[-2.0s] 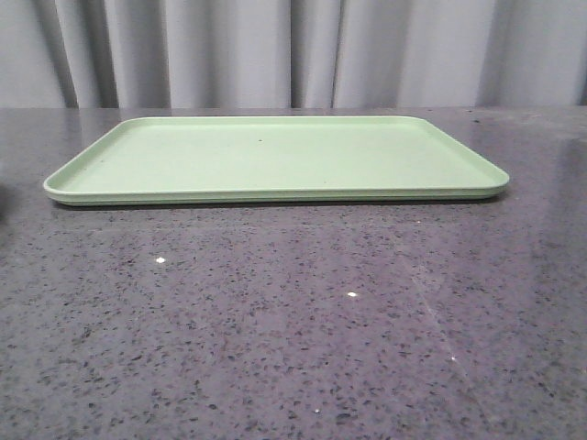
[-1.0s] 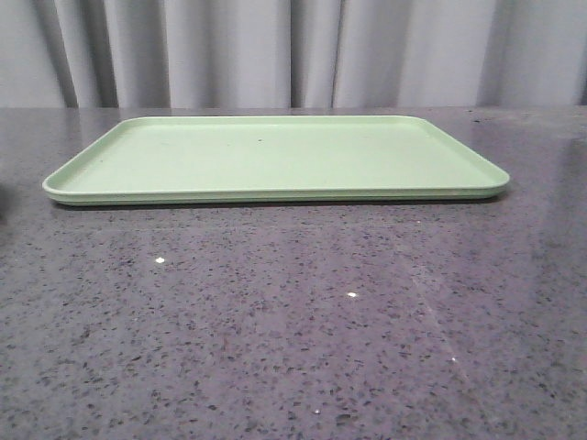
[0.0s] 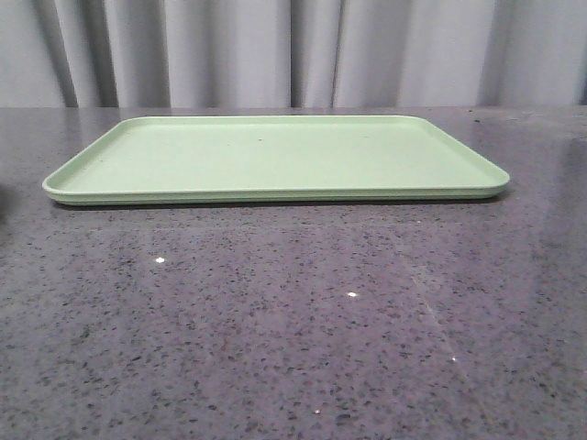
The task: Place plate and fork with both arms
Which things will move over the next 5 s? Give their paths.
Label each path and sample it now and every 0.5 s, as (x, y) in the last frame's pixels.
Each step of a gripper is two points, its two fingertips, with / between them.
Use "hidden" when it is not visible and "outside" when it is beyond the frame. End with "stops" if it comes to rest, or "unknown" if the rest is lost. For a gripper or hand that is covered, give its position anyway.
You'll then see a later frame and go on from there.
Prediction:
pale pink plate: hidden hidden hidden hidden hidden hidden hidden hidden (6, 149) (43, 53) (175, 83)
yellow fork: hidden hidden hidden hidden hidden hidden hidden hidden hidden (34, 42) (202, 80)
robot's left gripper: outside outside outside outside outside outside outside outside outside outside (77, 54)/(79, 52)

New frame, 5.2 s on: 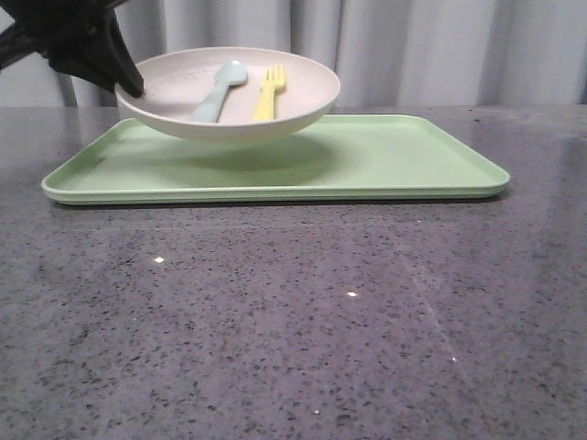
pale pink plate: (227, 94) (238, 118) (240, 142) stops
yellow fork: (269, 94) (276, 116) (278, 139) (279, 142) (279, 142) (279, 142) (279, 142) (279, 142) (279, 142) (295, 109) (315, 67)
light blue spoon: (218, 93) (227, 116) (232, 139) stops
robot's left gripper: (131, 87)/(134, 86) (148, 118)/(150, 116) (145, 142)/(164, 132) (112, 95)/(140, 83) outside outside outside stops
robot's right gripper: outside outside outside outside outside outside (281, 14)/(335, 17) (269, 124)/(319, 121) (259, 152)/(308, 150) (270, 151)/(288, 151) (266, 85)/(283, 86)

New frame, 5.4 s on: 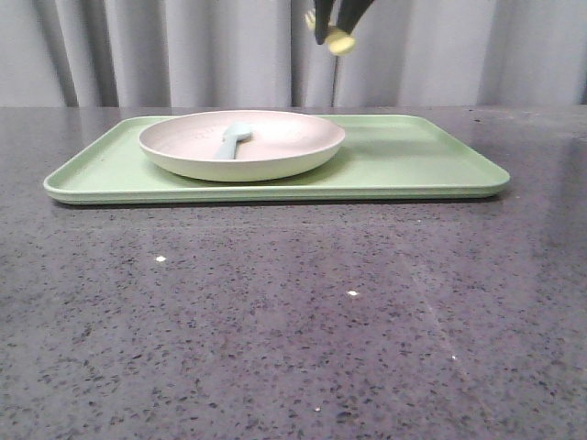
yellow fork: (331, 33) (375, 86) (377, 115) (369, 138) (362, 157) stops
robot's right gripper: (325, 34)/(342, 36) (380, 85)/(389, 85) (373, 138)/(382, 138) (361, 139)/(394, 139) (373, 86)/(409, 86) (447, 13)/(490, 17) outside outside stops

